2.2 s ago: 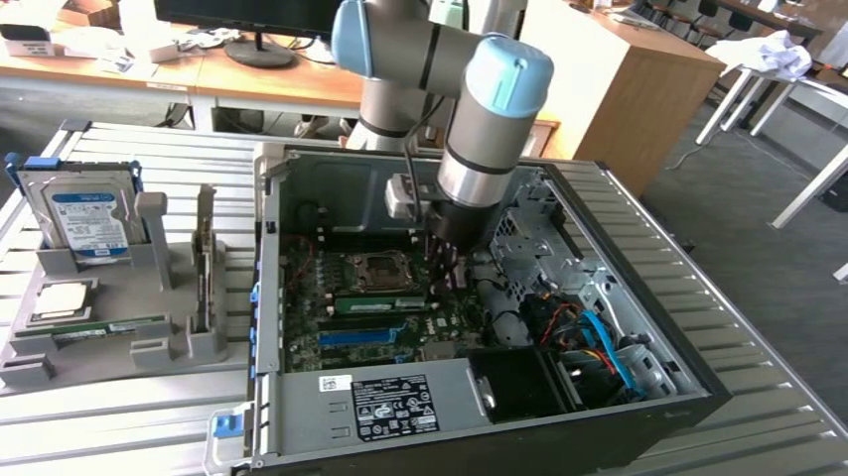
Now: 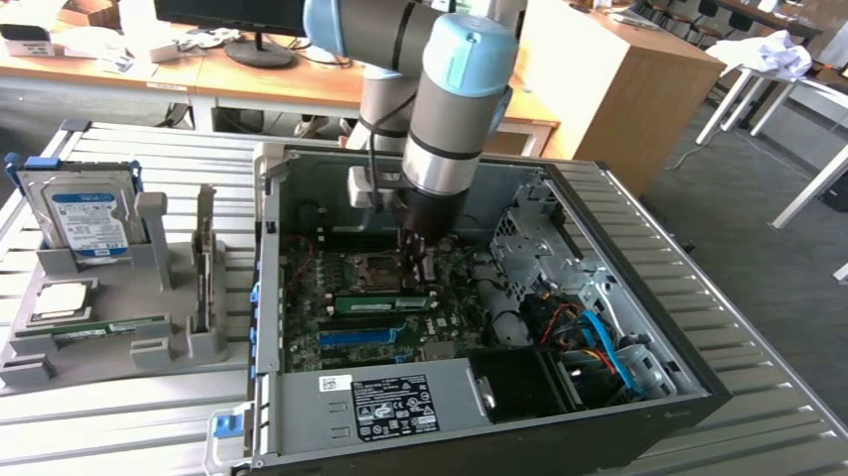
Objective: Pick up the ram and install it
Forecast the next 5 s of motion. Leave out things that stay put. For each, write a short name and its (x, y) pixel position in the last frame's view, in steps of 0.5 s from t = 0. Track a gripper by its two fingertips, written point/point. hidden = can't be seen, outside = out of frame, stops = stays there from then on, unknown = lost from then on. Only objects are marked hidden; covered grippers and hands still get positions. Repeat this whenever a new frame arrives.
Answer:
gripper: (406, 294)/(406, 294) (390, 295)/(390, 295) (374, 296)/(374, 296) (360, 298)/(360, 298) (359, 302)/(359, 302) (359, 304)/(359, 304) (359, 303)/(359, 304) (360, 303)/(360, 303) (361, 297)/(361, 297) stops

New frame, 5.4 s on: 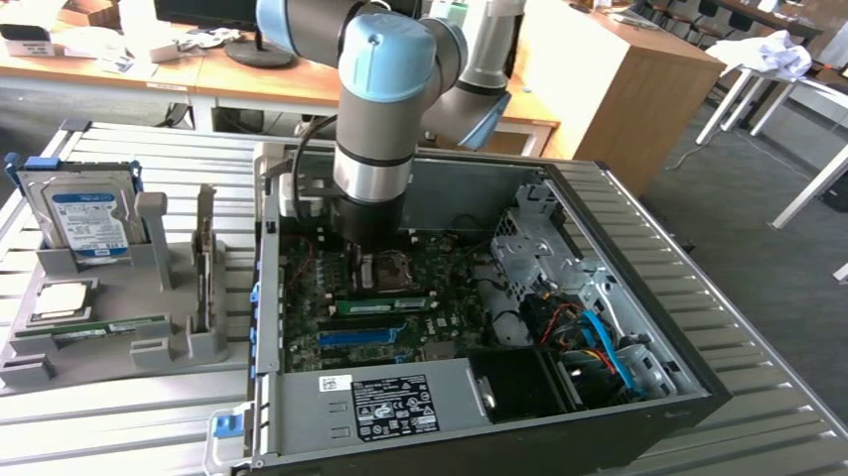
gripper: (356, 299)/(356, 299) (355, 301)/(355, 302) (356, 299)/(356, 300) (359, 294)/(359, 294) (375, 293)/(375, 293) (385, 292)/(385, 292) (395, 291)/(396, 291) (404, 289)/(404, 289) (413, 288)/(413, 288) (421, 286)/(421, 286) (429, 284)/(429, 284)

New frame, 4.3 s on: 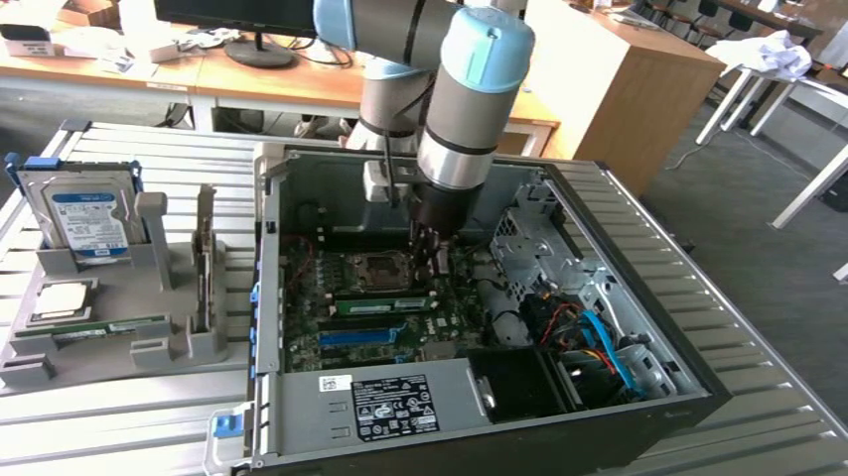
gripper: (418, 287)/(418, 287) (426, 285)/(426, 285) (432, 282)/(432, 282) (438, 278)/(438, 279) (443, 274)/(443, 274) (450, 271)/(450, 271) (456, 268)/(457, 268) (462, 264)/(462, 264) (467, 259)/(468, 259) stops

